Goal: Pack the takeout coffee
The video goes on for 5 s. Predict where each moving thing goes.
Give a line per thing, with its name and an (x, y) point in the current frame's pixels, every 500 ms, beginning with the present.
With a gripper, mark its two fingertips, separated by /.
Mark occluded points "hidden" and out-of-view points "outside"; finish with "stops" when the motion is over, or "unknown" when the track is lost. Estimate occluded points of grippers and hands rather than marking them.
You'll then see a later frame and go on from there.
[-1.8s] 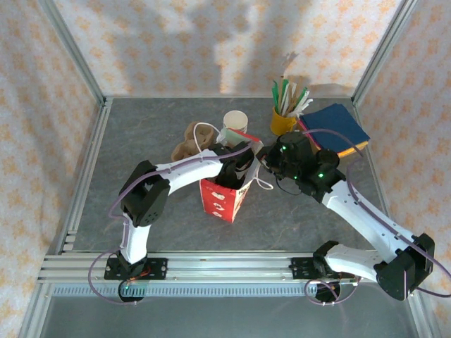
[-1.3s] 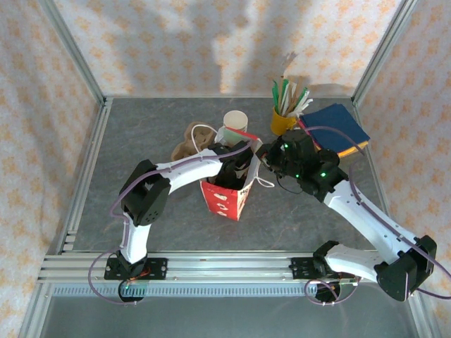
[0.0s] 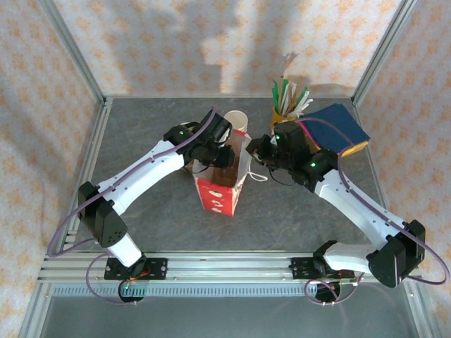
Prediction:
red paper bag: (222, 173) (221, 174) (220, 168) (221, 163) stops
robot's left gripper: (225, 160)/(230, 160) (219, 144)/(225, 144) (177, 121)/(185, 120) (173, 125)/(180, 124) (173, 127)/(180, 125) (163, 143)/(183, 140) (170, 154)/(189, 153) stops
robot's right gripper: (247, 147)/(247, 147) (245, 149)/(245, 149) (238, 140)/(240, 141) (238, 134)/(242, 135) (242, 123)/(252, 126) (296, 112)/(315, 123) (319, 150)/(341, 163) (319, 153)/(340, 163) (318, 151)/(338, 160) (319, 154)/(339, 163) (319, 155)/(337, 163)

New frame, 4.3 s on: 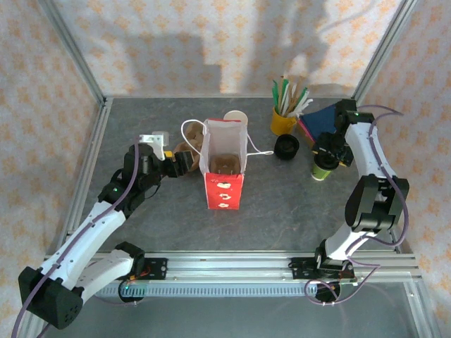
robot's left gripper: (171, 153)/(189, 153) (172, 153)/(190, 153) (172, 154)/(191, 154) (174, 154)/(192, 155) (175, 155)/(193, 155) (176, 156)/(194, 156) (178, 157)/(196, 158) stops

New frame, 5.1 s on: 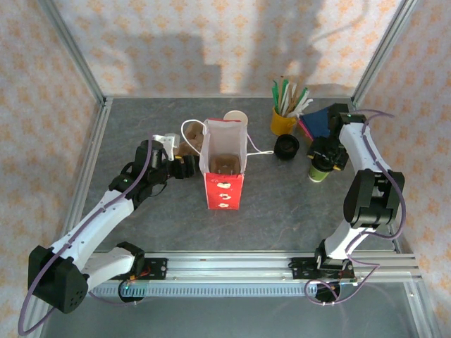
green cup with black lid: (321, 168) (319, 166) (319, 166) (318, 165) (301, 151) (281, 135) (260, 126) (247, 121) (237, 129) (229, 152) (227, 158)
robot's left gripper: (181, 159)/(198, 159) (181, 159)/(198, 159) (182, 159)/(199, 159) (182, 160)/(199, 160) (179, 158)/(195, 158) (182, 170)/(198, 170) (192, 184)/(206, 183) (198, 185)/(212, 184) stops
robot's right gripper: (313, 158)/(333, 167) (313, 156)/(331, 165) (313, 157)/(331, 165) (313, 157)/(328, 163) (302, 147)/(318, 153) (279, 131)/(296, 135) (263, 117)/(280, 121) (241, 124)/(258, 126) (237, 126)/(255, 127) (226, 150)/(243, 149) (219, 158)/(236, 156)

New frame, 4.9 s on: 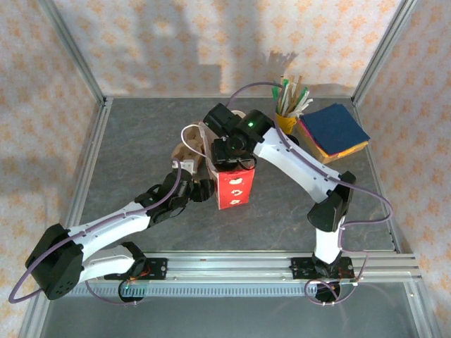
robot's left gripper: (196, 182)/(212, 182) (196, 182)/(212, 182) (196, 182)/(212, 183) (196, 182)/(212, 183) (196, 183)/(212, 184) (196, 184)/(212, 185) (196, 184)/(212, 185) (196, 184)/(212, 185) (195, 187)/(211, 188) (196, 187)/(212, 189) (196, 193)/(212, 194)
robot's right gripper: (219, 157)/(236, 156) (218, 160)/(235, 159) (219, 165)/(235, 162) (222, 172)/(237, 169) (222, 173)/(237, 170) (221, 171)/(237, 168) (221, 171)/(237, 168) (222, 174)/(238, 171) (223, 172)/(238, 169) (223, 168)/(238, 166) (222, 175)/(238, 172)

